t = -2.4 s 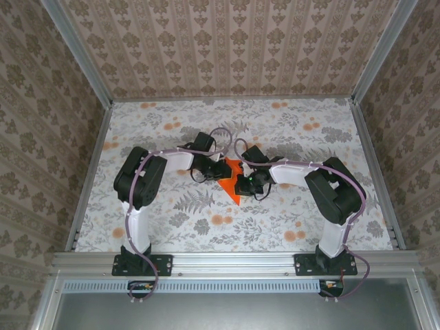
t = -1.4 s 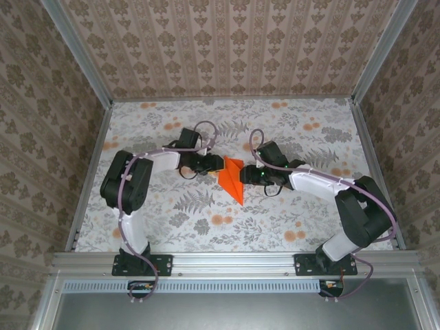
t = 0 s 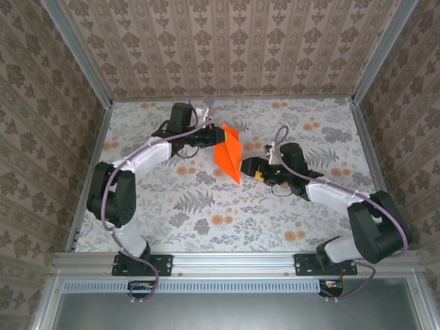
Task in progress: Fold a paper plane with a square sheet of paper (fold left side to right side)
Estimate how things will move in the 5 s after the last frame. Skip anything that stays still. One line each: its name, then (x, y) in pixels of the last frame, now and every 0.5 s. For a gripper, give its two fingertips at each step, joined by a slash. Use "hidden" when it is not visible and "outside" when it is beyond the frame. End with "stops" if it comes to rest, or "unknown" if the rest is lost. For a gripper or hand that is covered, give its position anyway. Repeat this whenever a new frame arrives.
orange paper: (229, 151) (229, 149) (230, 149) (231, 150) (236, 149) (241, 148) (241, 155) (241, 170) (241, 171) stops
robot's left gripper: (227, 138)/(228, 138) (227, 134)/(227, 134) (227, 135)/(228, 134) (226, 137)/(228, 137) (207, 138)/(214, 135) (172, 142)/(189, 140) (165, 139)/(184, 140) (164, 139)/(183, 140) (169, 142)/(187, 141) (192, 155)/(204, 151) (221, 163)/(231, 159)
robot's right gripper: (239, 168)/(252, 174) (227, 168)/(234, 174) (232, 161)/(236, 165) (236, 158)/(237, 160) (240, 161)/(240, 161) (246, 158)/(248, 158) (249, 162)/(251, 161) (245, 178)/(246, 175) (237, 190)/(246, 181) (247, 178)/(262, 174) (258, 169)/(280, 173)

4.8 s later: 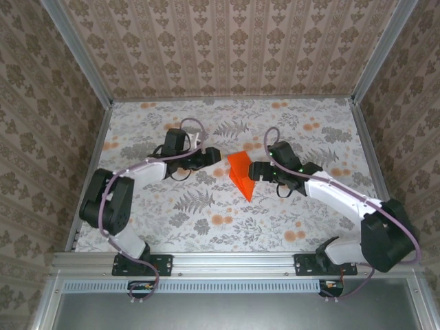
orange paper: (242, 173) (243, 173) (241, 174) (238, 179) (238, 180) (238, 181) (238, 182) (236, 181) stops
robot's left gripper: (211, 162)/(221, 158) (229, 165)/(235, 162) (231, 165)/(231, 165) (227, 169)/(227, 169) (228, 171)/(228, 171) (228, 171)/(228, 171) (228, 174)/(228, 174) (220, 168)/(227, 168) (223, 176)/(233, 183) (225, 190)/(236, 200) (227, 190)/(237, 202)
robot's right gripper: (253, 171)/(275, 172) (257, 168)/(278, 173) (254, 171)/(272, 175) (247, 167)/(260, 170) (242, 167)/(250, 169) (241, 167)/(246, 168) (244, 167)/(246, 168) (249, 172)/(249, 172) (244, 169)/(244, 169) stops

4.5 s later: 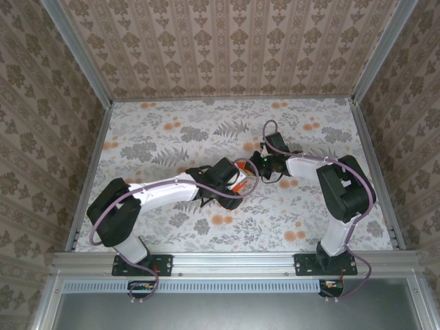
orange paper: (234, 179) (234, 179) (234, 179) (235, 179) (237, 177) (239, 175) (241, 173) (242, 169) (243, 166) stops
robot's left gripper: (225, 190)/(236, 200) (227, 190)/(237, 202) (227, 193)/(231, 198) (230, 194)/(232, 196) (232, 191)/(233, 192) (234, 189)/(236, 190) (237, 184)/(238, 184) (240, 179)/(241, 179) stops
robot's right gripper: (245, 169)/(245, 169) (244, 169)/(244, 169) (244, 170)/(244, 170) (243, 169)/(246, 171) (254, 159)/(265, 164) (258, 168)/(269, 174) (259, 173)/(271, 178) (251, 174)/(262, 180) (250, 173)/(259, 178) (246, 167)/(254, 173) (243, 163)/(250, 167)

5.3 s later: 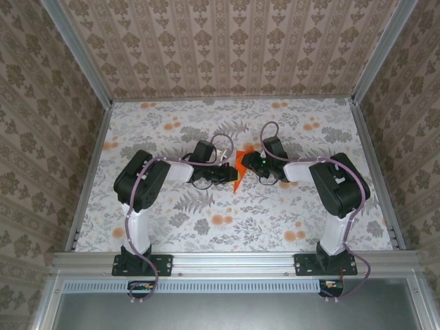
robot's left gripper: (238, 179)/(239, 178) (234, 179)/(239, 177) (231, 169)/(236, 166) (235, 166)/(237, 165) (237, 163)/(238, 163) stops
robot's right gripper: (242, 162)/(249, 167) (243, 163)/(249, 167) (243, 163)/(249, 167) (243, 163)/(249, 167) (243, 162)/(251, 167) (244, 153)/(252, 160) stops

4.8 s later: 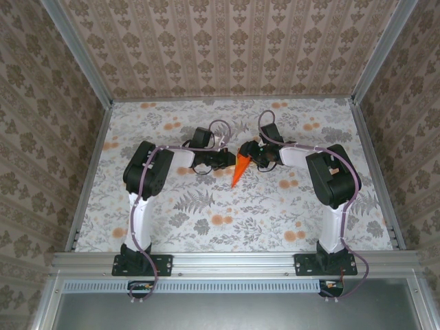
robot's left gripper: (237, 164)/(238, 163) (237, 164)/(238, 164) (237, 164)/(237, 164) (237, 164)/(237, 164) (237, 164)/(238, 164) (237, 164)/(238, 164) (237, 164)/(238, 164) (236, 164)/(238, 164) (233, 163)/(236, 162) (241, 176)/(244, 175) (238, 178)/(241, 178)
robot's right gripper: (241, 154)/(250, 160) (241, 154)/(250, 160) (240, 153)/(250, 160) (243, 155)/(253, 161) (246, 153)/(248, 154) (246, 157)/(247, 157) (247, 160)/(247, 160) stops

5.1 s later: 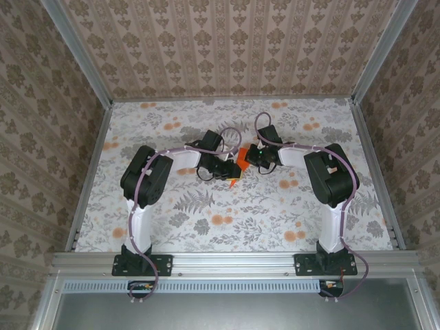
robot's right gripper: (247, 160)/(247, 160) (247, 160)/(247, 160) (247, 161)/(247, 161) (245, 165)/(246, 165) (240, 170)/(240, 170) (241, 171)/(241, 171) (243, 170)/(243, 170) stops

